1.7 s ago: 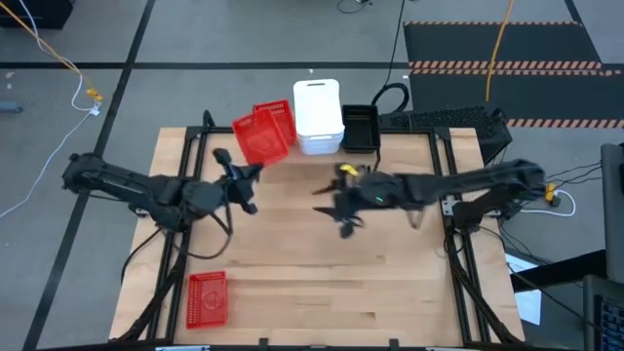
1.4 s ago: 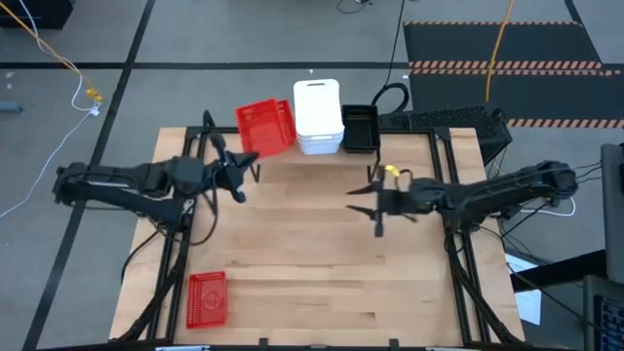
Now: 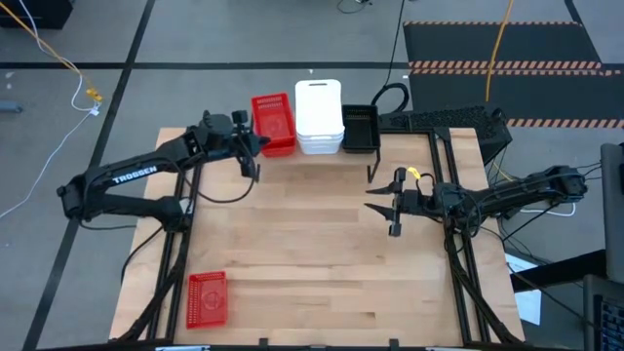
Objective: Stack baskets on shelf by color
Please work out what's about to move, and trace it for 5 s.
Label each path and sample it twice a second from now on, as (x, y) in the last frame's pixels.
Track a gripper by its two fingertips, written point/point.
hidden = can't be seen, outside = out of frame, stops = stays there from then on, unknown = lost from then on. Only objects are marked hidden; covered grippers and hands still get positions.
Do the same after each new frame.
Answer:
robot's left gripper: (269, 139)/(270, 141) (266, 142)/(266, 142) (252, 120)/(255, 124) (259, 98)/(266, 109) (269, 98)/(272, 105) (269, 99)/(269, 99) (267, 102)/(268, 103) (270, 102)/(270, 102) (272, 107)/(272, 108) (271, 103)/(274, 115) (277, 96)/(281, 109)

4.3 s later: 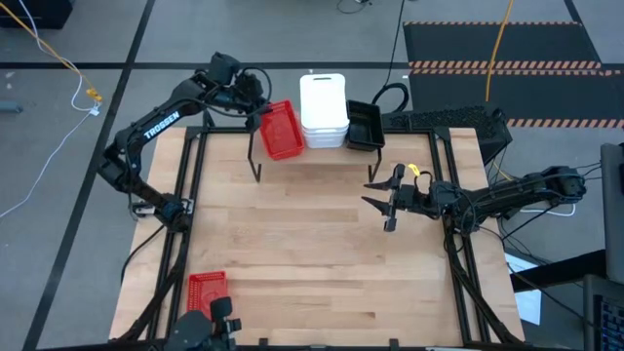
red plastic basket: (281, 130) (281, 130) (282, 130) (280, 126) (278, 121) (276, 117) (275, 115) (276, 119) (276, 124) (277, 128) (278, 129)
robot's left gripper: (270, 106)/(272, 112) (276, 92)/(280, 108) (276, 97)/(279, 107) (275, 103)/(276, 104) (274, 95)/(274, 96) (270, 93)/(270, 93) (271, 89)/(271, 89) (275, 99)/(275, 99) (273, 105)/(273, 105) (270, 107)/(271, 109) (274, 115)/(277, 131)

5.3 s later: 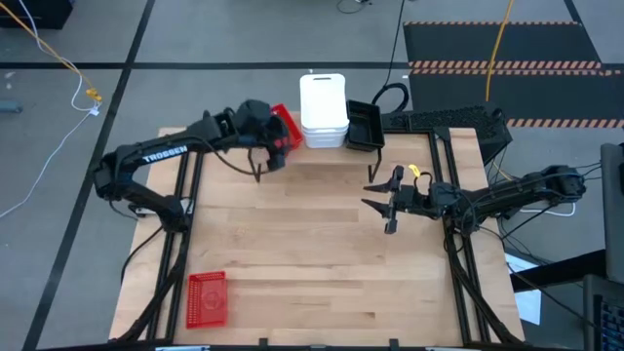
red plastic basket: (279, 130) (277, 131) (275, 133) (274, 127) (272, 121) stops
red plastic basket: (279, 132) (277, 133) (275, 135) (274, 129) (272, 123) stops
robot's left gripper: (287, 128)/(292, 144) (290, 138)/(292, 150) (280, 153)/(280, 156) (271, 145)/(272, 148) (272, 132)/(274, 138) (290, 115)/(294, 134) (321, 113)/(323, 132) (318, 121)/(319, 130) (315, 126)/(315, 129) (308, 128)/(309, 130) (309, 133)/(309, 135)

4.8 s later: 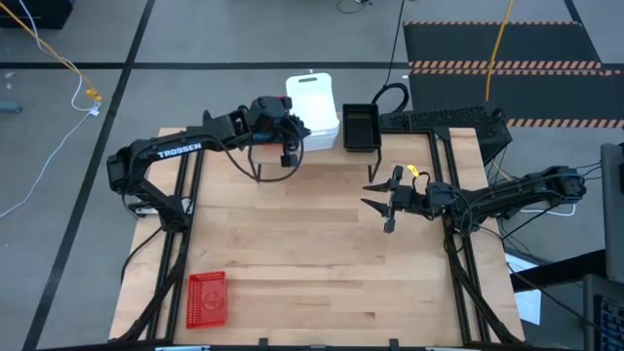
red plastic basket: (207, 299) (207, 299) (207, 299) (207, 299) (207, 299) (207, 299) (205, 298) (199, 293) (202, 285) (203, 283) (218, 266)
robot's left gripper: (309, 131)/(309, 132) (309, 135)/(309, 136) (309, 137)/(309, 138) (307, 130)/(308, 135) (290, 119)/(292, 130) (238, 227)/(240, 239) (223, 321)/(225, 332) (202, 320)/(206, 340) (197, 303)/(199, 317) (198, 299)/(197, 311) (216, 293)/(216, 293)
robot's right gripper: (361, 198)/(363, 188) (361, 198)/(363, 188) (361, 198)/(363, 188) (361, 198)/(363, 188) (361, 198)/(363, 189) (362, 194)/(365, 183) (364, 184)/(367, 174) (361, 197)/(363, 188) (366, 215)/(366, 205) stops

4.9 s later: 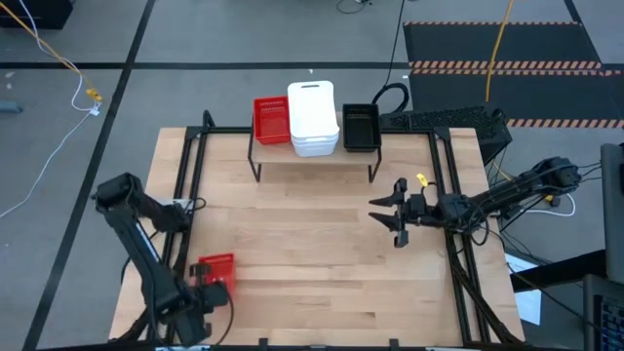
red plastic basket: (215, 279) (227, 214) (247, 123) (262, 102) (269, 112) (272, 122) stops
robot's left gripper: (214, 300)/(214, 300) (227, 236)/(227, 237) (247, 148)/(247, 148) (264, 121)/(264, 121) (270, 128)/(270, 129) (272, 133)/(273, 140) (273, 156)/(274, 162) (256, 181)/(256, 182) (243, 182)/(243, 183) (247, 191)/(247, 193) (244, 194)/(244, 195)
robot's right gripper: (369, 213)/(369, 203) (370, 212)/(371, 202) (370, 204)/(371, 194) (368, 195)/(370, 186) (368, 183)/(372, 174) (368, 184)/(371, 175) (362, 214)/(362, 204) (361, 226)/(358, 215) (384, 221)/(380, 210) (395, 232)/(390, 222) (407, 232)/(402, 222)

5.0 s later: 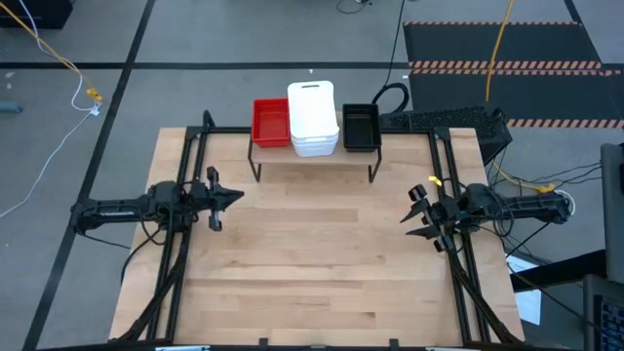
robot's right gripper: (407, 232)/(402, 222) (399, 224)/(395, 214) (393, 221)/(390, 212) stops

